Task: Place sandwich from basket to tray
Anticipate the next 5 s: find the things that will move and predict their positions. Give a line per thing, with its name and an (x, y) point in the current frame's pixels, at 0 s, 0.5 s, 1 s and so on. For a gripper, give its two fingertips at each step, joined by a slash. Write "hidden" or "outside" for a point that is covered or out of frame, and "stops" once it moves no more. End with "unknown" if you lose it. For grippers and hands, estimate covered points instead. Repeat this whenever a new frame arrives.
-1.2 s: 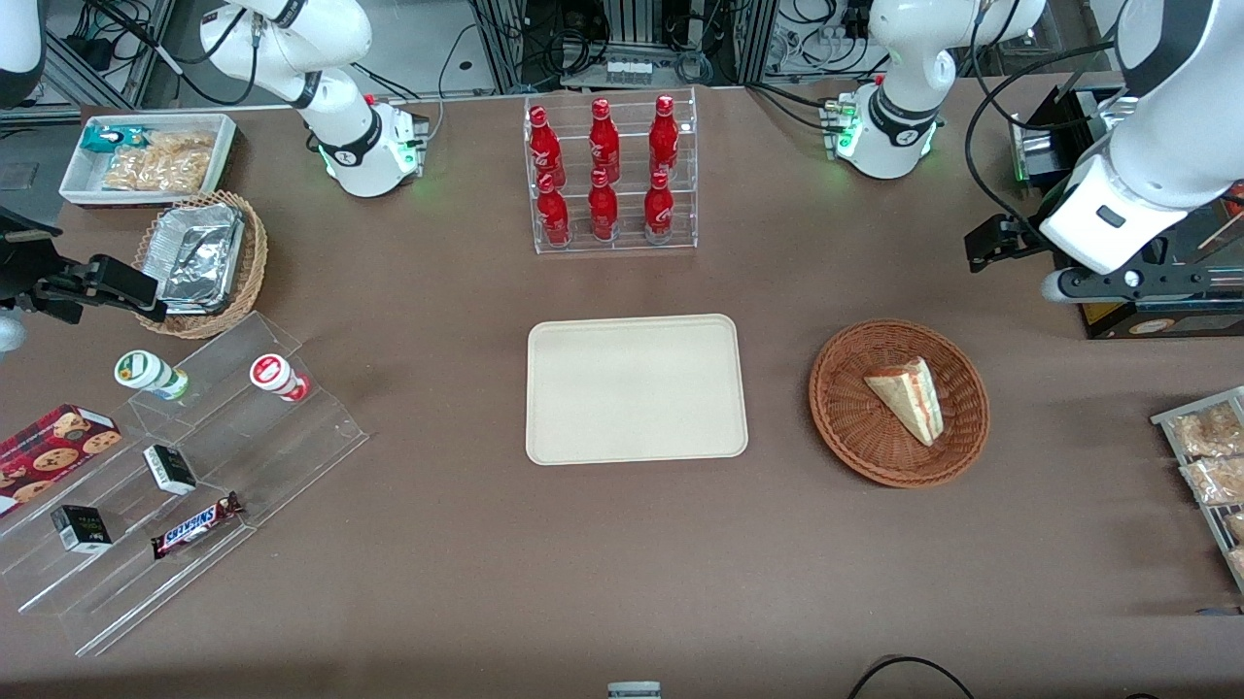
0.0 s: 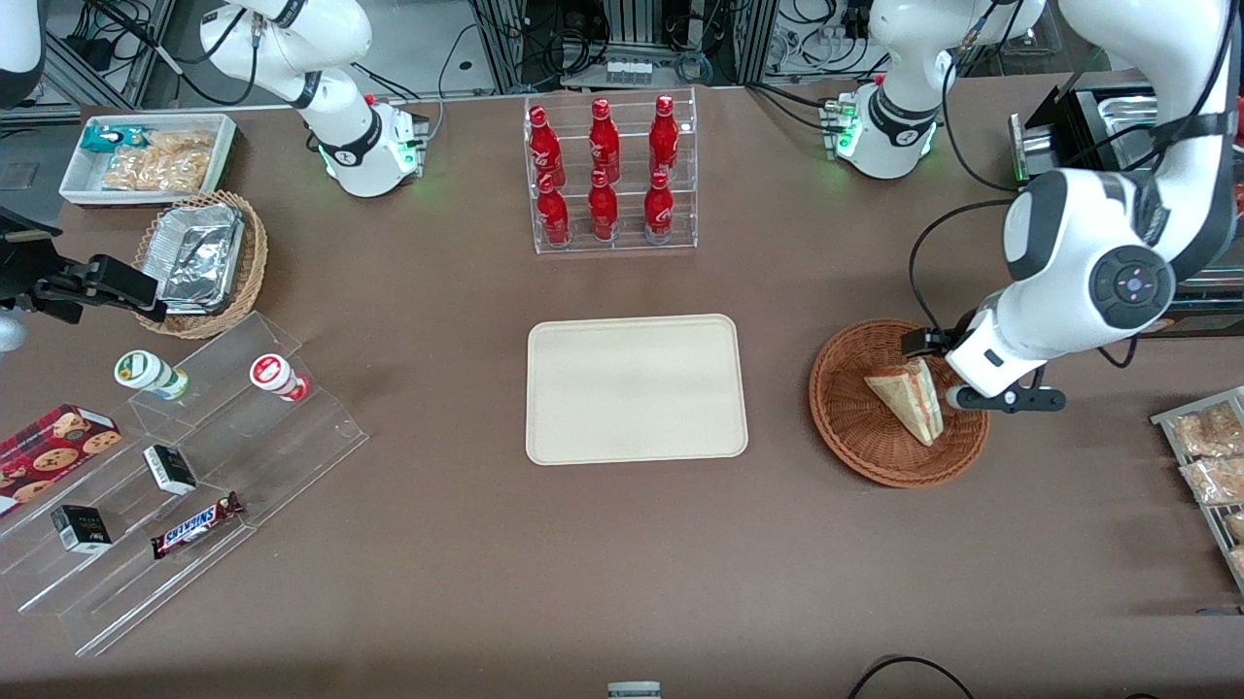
triangular sandwich: (908, 398) (908, 398) (908, 398) (900, 399) (888, 401) (875, 404) (768, 408) (682, 397) (646, 392) (639, 387) (634, 384)
gripper: (910, 353)/(971, 355) (905, 376)/(960, 374) (907, 389)/(950, 362) (903, 398)/(934, 362) (893, 396)/(914, 370) (877, 387)/(886, 381) (762, 380)/(771, 378) (679, 370)/(688, 368) (638, 370)/(646, 368) (627, 365)/(642, 361) (598, 371)/(650, 359)

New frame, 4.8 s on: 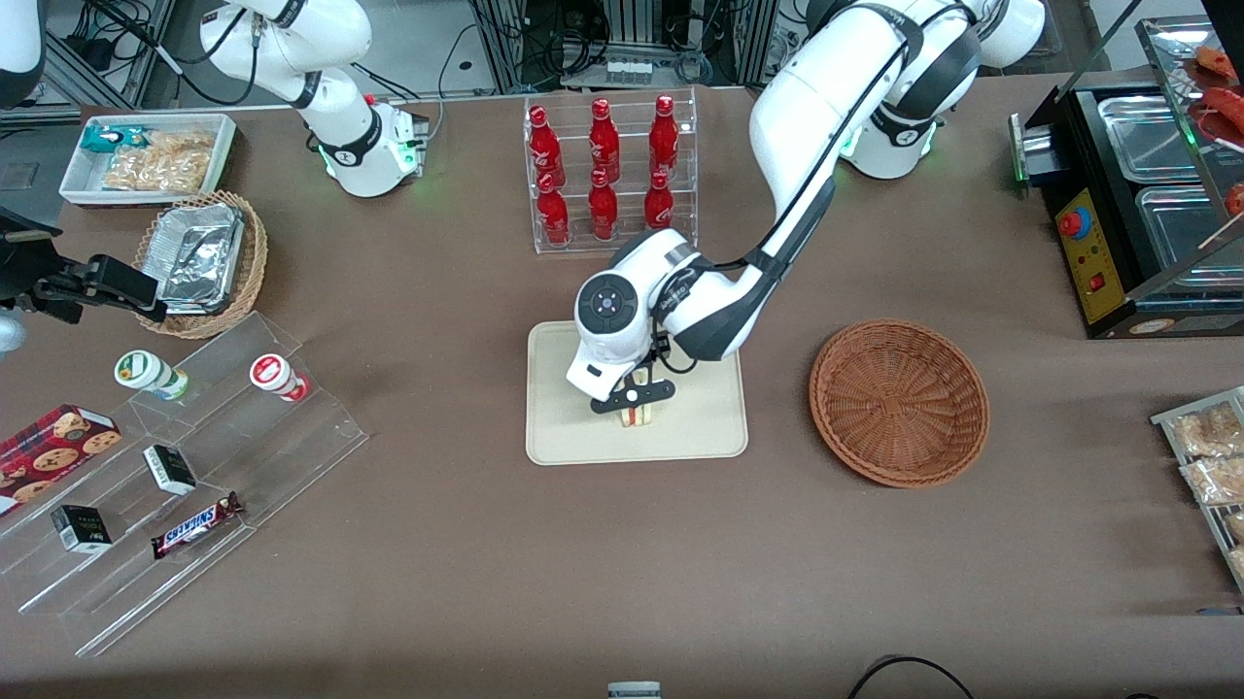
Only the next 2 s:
gripper: (609, 370)/(647, 361) (633, 357)/(689, 338) (723, 388)/(782, 364) (842, 358)/(907, 341) (954, 289)/(1028, 291)

